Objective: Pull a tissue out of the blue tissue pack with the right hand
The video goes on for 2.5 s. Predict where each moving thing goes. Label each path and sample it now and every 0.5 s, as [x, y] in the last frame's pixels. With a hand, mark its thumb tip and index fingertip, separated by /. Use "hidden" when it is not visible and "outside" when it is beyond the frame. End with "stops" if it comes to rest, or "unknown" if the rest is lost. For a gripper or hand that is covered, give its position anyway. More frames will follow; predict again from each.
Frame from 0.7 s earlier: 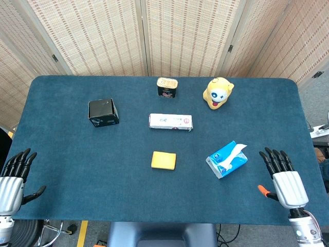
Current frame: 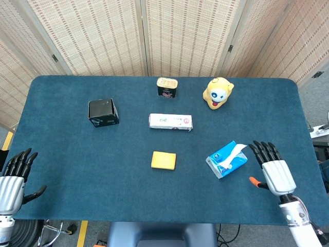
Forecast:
white tissue: [232, 157] [232, 158] [233, 165] [237, 178] [232, 195] [230, 197]
right robot hand: [250, 178]/[249, 145] [236, 165]/[234, 145] [241, 168]/[242, 162] [246, 180]/[246, 174] [240, 198]/[238, 188] [237, 197]/[227, 163]

